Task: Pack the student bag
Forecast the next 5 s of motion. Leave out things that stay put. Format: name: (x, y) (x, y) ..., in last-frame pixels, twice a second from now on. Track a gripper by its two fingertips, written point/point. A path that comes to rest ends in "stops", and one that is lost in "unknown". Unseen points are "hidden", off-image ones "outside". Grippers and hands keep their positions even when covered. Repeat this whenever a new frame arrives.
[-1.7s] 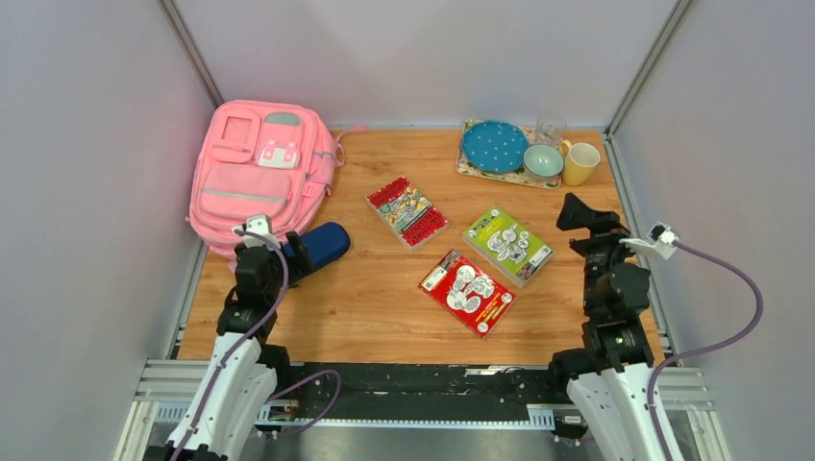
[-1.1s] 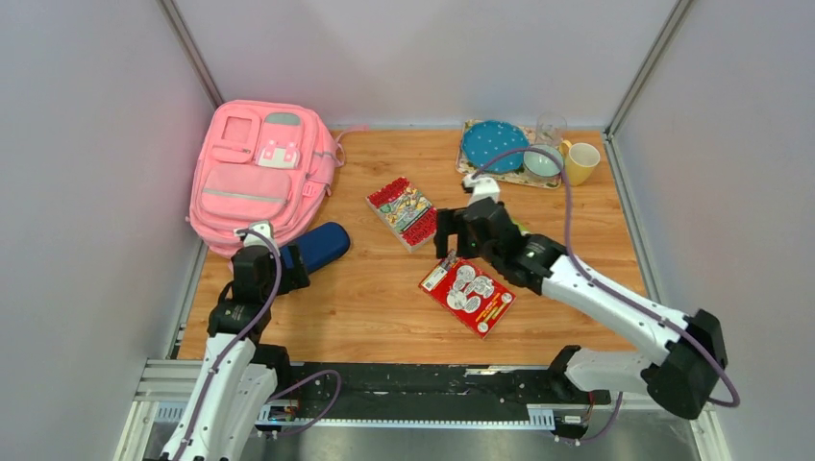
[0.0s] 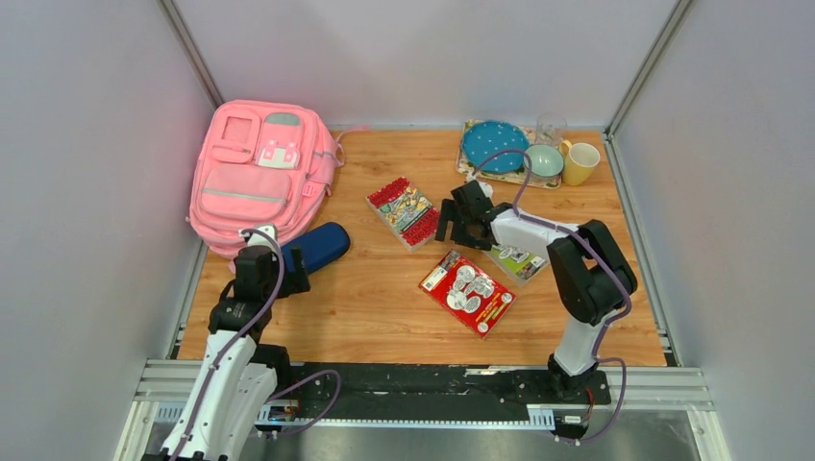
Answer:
red book with colourful illustration: (407, 213) (407, 213) (407, 213) (409, 213) (411, 213) (420, 213) (478, 225) (493, 224) stops
green book: (511, 246) (535, 243) (548, 242) (550, 242) stops
red book with white circles: (467, 293) (467, 293) (467, 293) (467, 293) (467, 293) (467, 293) (467, 293) (467, 293) (474, 296) (512, 306) (531, 314)
robot's right gripper: (441, 236)/(472, 242) (487, 232)/(516, 246) (416, 218)/(448, 221) (358, 209)/(389, 206) (330, 200)/(359, 198) (357, 195)/(385, 199) (429, 191)/(457, 200) (386, 223)/(418, 216) (390, 293)/(420, 284) (433, 278)/(466, 276) (456, 263)/(490, 266)

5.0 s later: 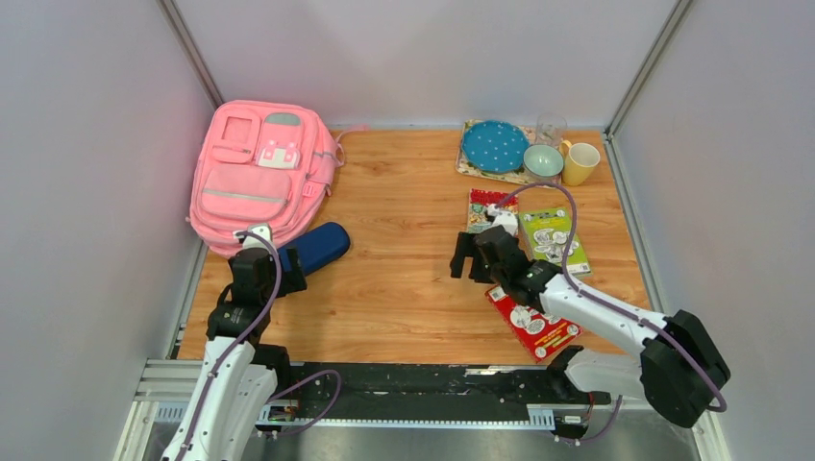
pink backpack: (260, 176) (260, 176) (260, 176) (260, 176) (260, 176) (260, 176) (260, 176) (260, 176) (261, 175) (265, 173) (299, 145)
red book with colourful illustration: (493, 224) (498, 224) (505, 224) (513, 224) stops
green book: (555, 242) (557, 242) (567, 241) (582, 238) stops
robot's left gripper: (263, 278)/(298, 270) (259, 279)/(295, 270) (259, 283)/(295, 274) (256, 279)/(291, 269) (260, 275)/(295, 265) (257, 274)/(292, 262) (247, 266)/(281, 252) (248, 268)/(282, 253) (250, 269)/(284, 254) (254, 269)/(287, 254) (305, 243)/(333, 238)
robot's right gripper: (453, 263)/(486, 266) (419, 244)/(451, 246) (464, 240)/(494, 249) (424, 225)/(453, 230) (432, 232)/(461, 238) (386, 219)/(412, 226) (330, 174)/(350, 185) (329, 165)/(346, 178) (326, 175)/(336, 183) (332, 170)/(333, 171) (342, 107)/(342, 107)

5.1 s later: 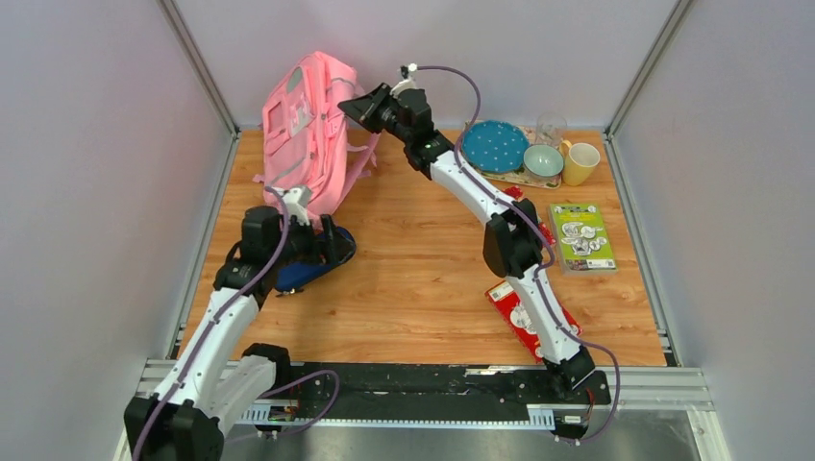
pink backpack: (309, 136) (336, 139) (349, 148) (363, 166) (352, 185) (342, 197) (335, 204) stops
navy blue pencil case: (315, 259) (306, 257) (279, 255) (275, 242) (256, 244) (243, 247) (236, 250) stops
robot's left gripper: (327, 243)/(354, 245) (360, 259)/(383, 267) (333, 259)/(362, 260) (301, 273)/(335, 268) (342, 268)/(368, 266) (374, 263)/(398, 270) (373, 256)/(393, 263) (379, 247)/(398, 254) (381, 243)/(387, 245) (381, 242)/(393, 245) (383, 238)/(390, 239)
robot's right gripper: (347, 102)/(348, 102) (384, 109)/(385, 110) (395, 132)/(396, 132) (407, 160)/(408, 160) (401, 208)/(402, 208) (391, 217)/(392, 217) (383, 231)/(384, 231) stops

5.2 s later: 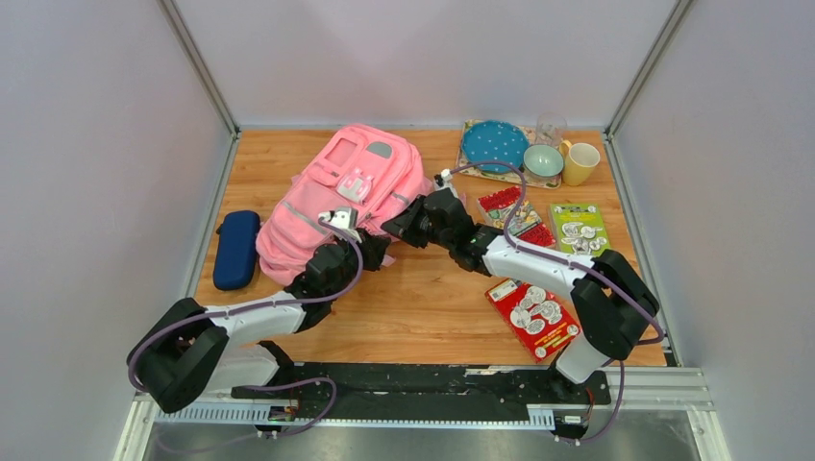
pink backpack: (340, 204) (343, 205) (348, 206) (350, 210) (352, 216) (353, 219) (354, 221) (354, 222) (354, 222) (353, 220) (361, 218)
robot's left gripper: (384, 235)/(386, 235) (382, 235)/(382, 235) (381, 258)/(381, 258) (380, 262)/(380, 262) (388, 272)/(388, 272) (387, 283)/(387, 283) (387, 287)/(387, 287) (387, 288)/(387, 288) (387, 287)/(387, 287) (376, 278)/(376, 278) (371, 282)/(371, 282)
robot's right gripper: (383, 227)/(384, 228) (382, 225)/(383, 225) (399, 227)/(400, 227) (406, 228)/(407, 228) (413, 235)/(421, 239) (407, 247)/(427, 261) (393, 252)/(402, 261) (399, 260)/(410, 270) (397, 267)/(397, 267) (398, 261)/(398, 261) (405, 262)/(405, 262)

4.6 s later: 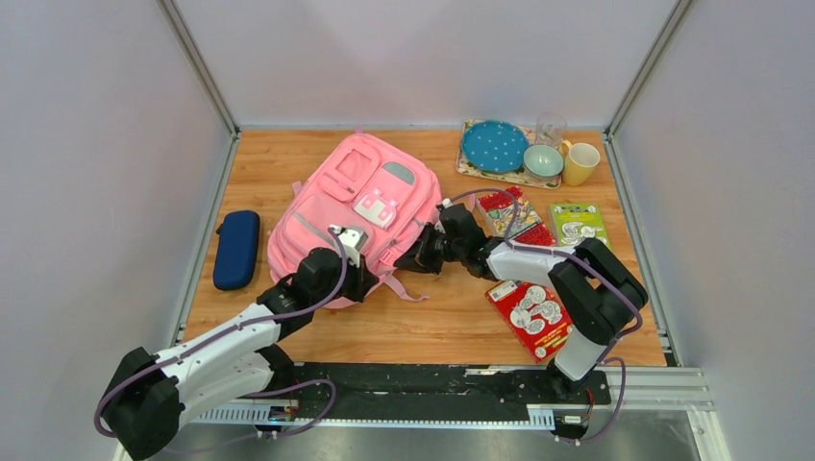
pink backpack: (353, 219) (365, 218) (371, 218) (368, 220) (367, 221) (368, 222) (369, 223) (369, 225) (368, 228) (367, 227) (363, 224)
robot's left gripper: (375, 278)/(375, 278) (358, 289)/(358, 289) (357, 295)/(369, 299) (376, 277)/(396, 278) (380, 275)/(397, 272) (388, 275)/(399, 271) (396, 278)/(402, 276) (406, 278)/(406, 278) (411, 284)/(411, 284) (401, 291)/(401, 291) (386, 284)/(386, 284)
robot's right gripper: (398, 260)/(398, 260) (412, 260)/(412, 260) (418, 259)/(418, 259) (412, 263)/(412, 263) (409, 263)/(409, 263) (408, 266)/(408, 266) (412, 270)/(412, 270) (412, 271)/(412, 271) (414, 270)/(414, 270) (420, 257)/(420, 257) (414, 238)/(417, 240)

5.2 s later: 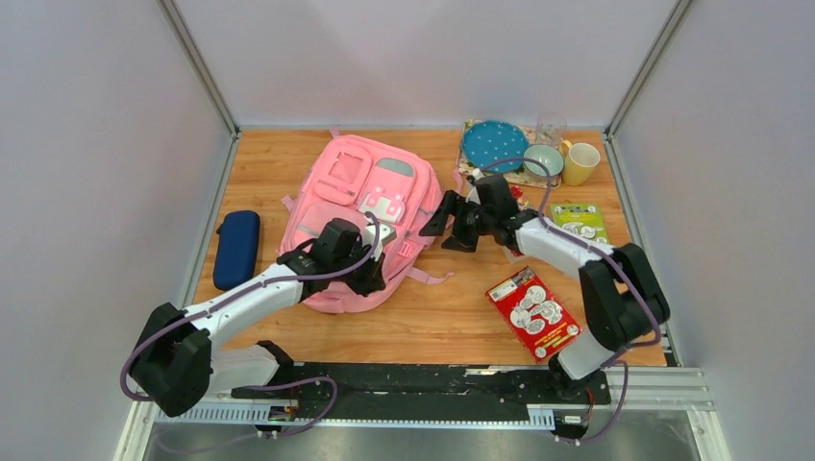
robot's left gripper: (384, 286)/(384, 286) (394, 285)/(394, 285) (395, 284)/(395, 284) (390, 278)/(390, 278) (368, 283)/(368, 283) (384, 287)/(384, 287) (393, 286)/(393, 286) (363, 286)/(363, 286) (352, 282)/(352, 282) (326, 290)/(340, 295) (302, 275)/(331, 275)
robot's right gripper: (420, 232)/(440, 243) (400, 254)/(412, 263) (393, 263)/(401, 270) (399, 252)/(399, 252) (419, 226)/(420, 227) (408, 250)/(424, 260) (405, 279)/(407, 280) (425, 255)/(425, 255) (423, 253)/(423, 253) (421, 268)/(423, 269) (420, 250)/(442, 260)

